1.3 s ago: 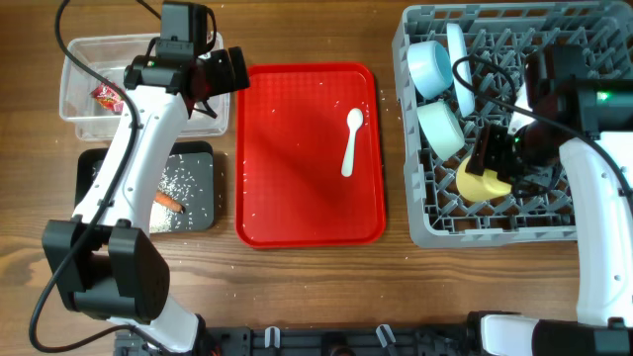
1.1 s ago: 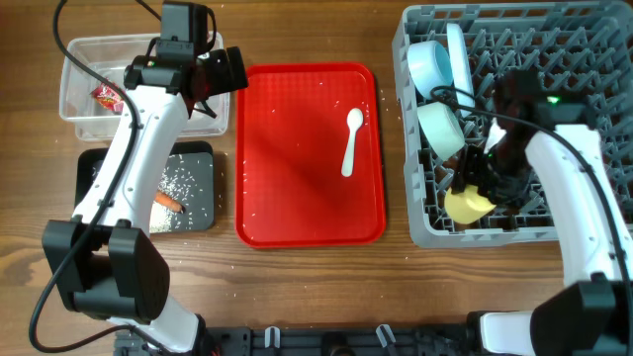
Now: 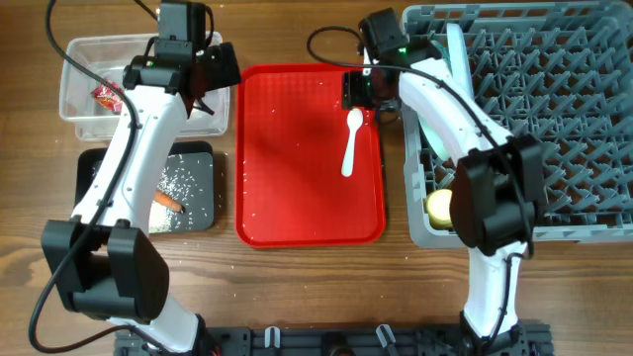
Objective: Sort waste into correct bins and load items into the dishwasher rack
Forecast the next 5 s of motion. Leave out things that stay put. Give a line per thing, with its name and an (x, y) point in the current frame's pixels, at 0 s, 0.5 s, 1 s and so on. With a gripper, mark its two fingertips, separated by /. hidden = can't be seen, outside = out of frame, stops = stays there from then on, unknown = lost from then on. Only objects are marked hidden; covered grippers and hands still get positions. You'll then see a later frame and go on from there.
white plastic spoon: (351, 141) (351, 141) (350, 144) (490, 132) (499, 166) (493, 175) stops
robot's left gripper: (176, 75)/(226, 64) (151, 76)/(201, 62) (151, 76)/(201, 62) (151, 76)/(201, 61) (151, 76)/(201, 61) (151, 76)/(201, 61) (150, 75)/(200, 61) (150, 75)/(200, 61) (150, 75)/(200, 61) (78, 79)/(146, 54) (127, 185)/(179, 170)
robot's right gripper: (345, 100)/(375, 102) (346, 119)/(361, 121) (346, 116)/(348, 116) (476, 76)/(478, 76) (464, 99)/(513, 101) (457, 84)/(517, 86) (444, 147)/(501, 135) (434, 187)/(486, 177) stops

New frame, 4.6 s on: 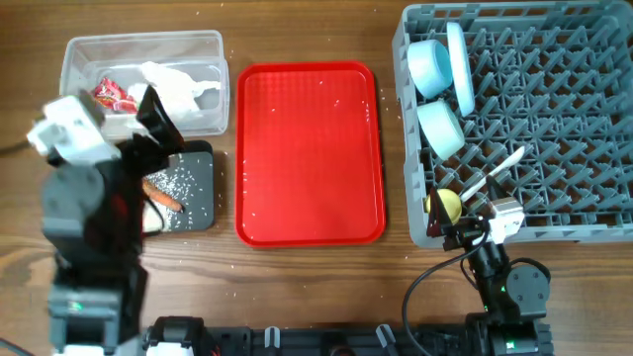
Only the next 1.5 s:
robot's left gripper: (85, 107)/(149, 84) (128, 187)/(179, 173) (152, 194)/(201, 183) (153, 194)/(201, 183)

